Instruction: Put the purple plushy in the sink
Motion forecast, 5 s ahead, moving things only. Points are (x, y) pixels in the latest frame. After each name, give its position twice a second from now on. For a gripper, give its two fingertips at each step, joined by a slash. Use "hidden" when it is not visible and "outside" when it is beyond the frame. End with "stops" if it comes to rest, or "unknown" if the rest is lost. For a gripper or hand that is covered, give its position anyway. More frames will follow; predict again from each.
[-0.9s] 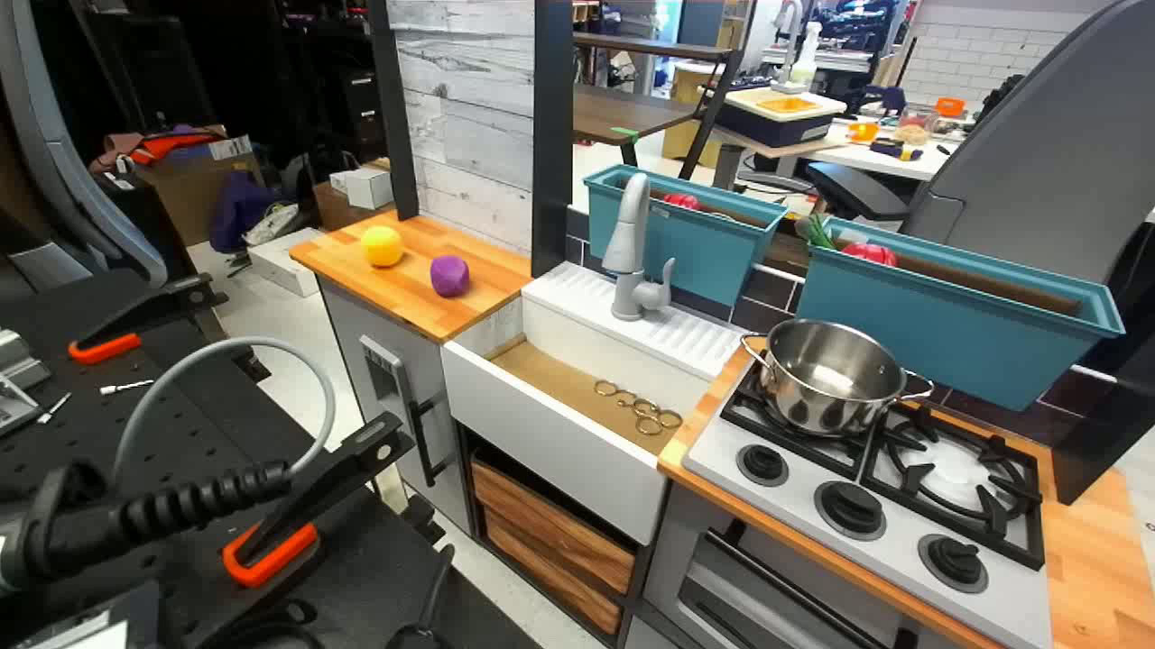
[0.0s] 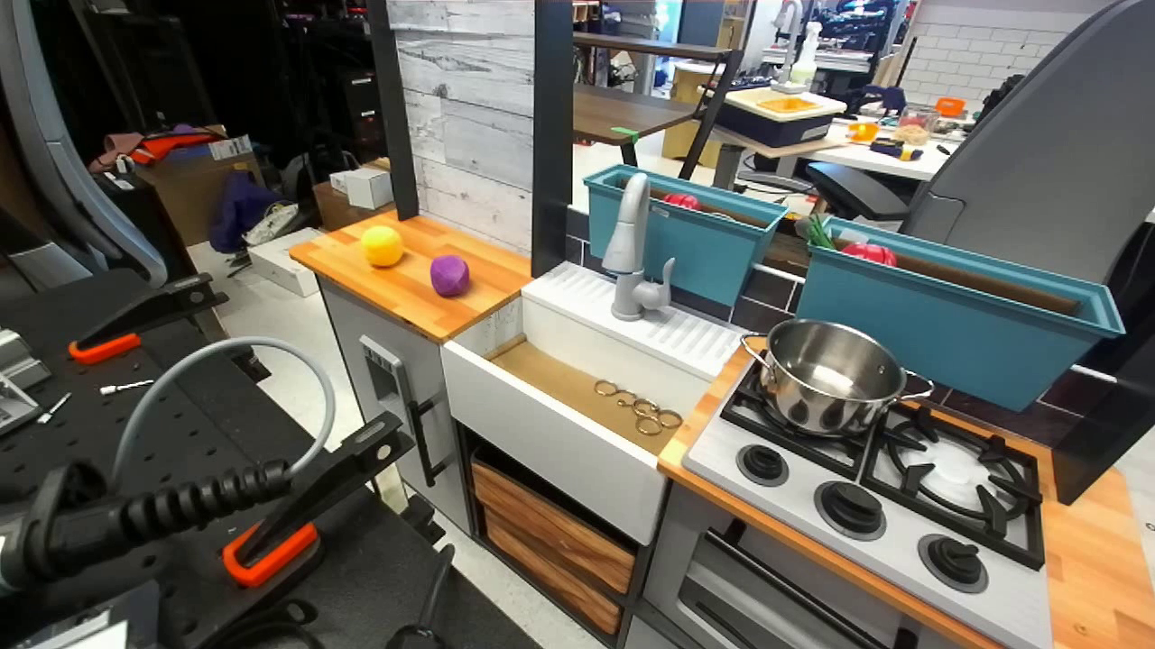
purple plush ball: (449, 276) (449, 276) (449, 276) (449, 276) (449, 276) (449, 276) (449, 276) (457, 279) (473, 284) (489, 290) (502, 313)
gripper: outside outside (190, 49)/(126, 40) (342, 182)/(300, 170) (425, 230)/(395, 220) (436, 253)/(418, 238) (451, 274)/(436, 257) (451, 284)/(442, 273) (468, 274)/(464, 269) (490, 282)/(486, 277) (494, 345)/(493, 339)

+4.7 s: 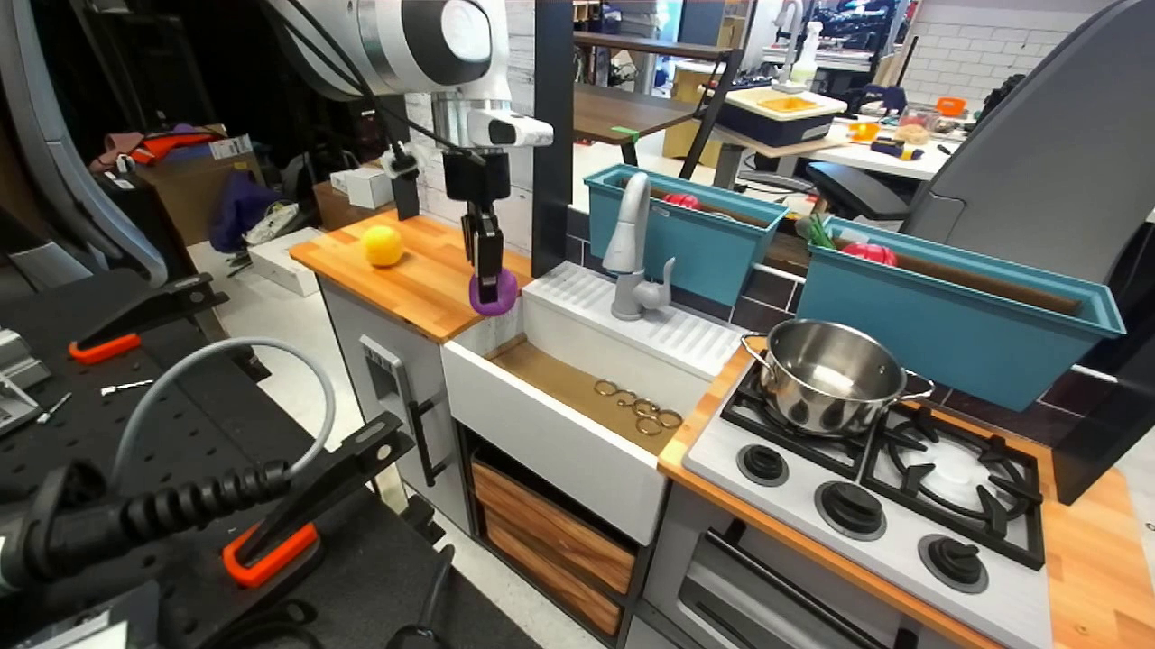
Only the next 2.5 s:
purple plush ball: (494, 292) (505, 323) (516, 350) (525, 351) (535, 352) (543, 353)
gripper: (490, 300)/(486, 295) (494, 365)/(494, 358) (513, 359)/(514, 353) (524, 384)/(523, 377) (534, 368)/(530, 352) (532, 307)/(517, 289)

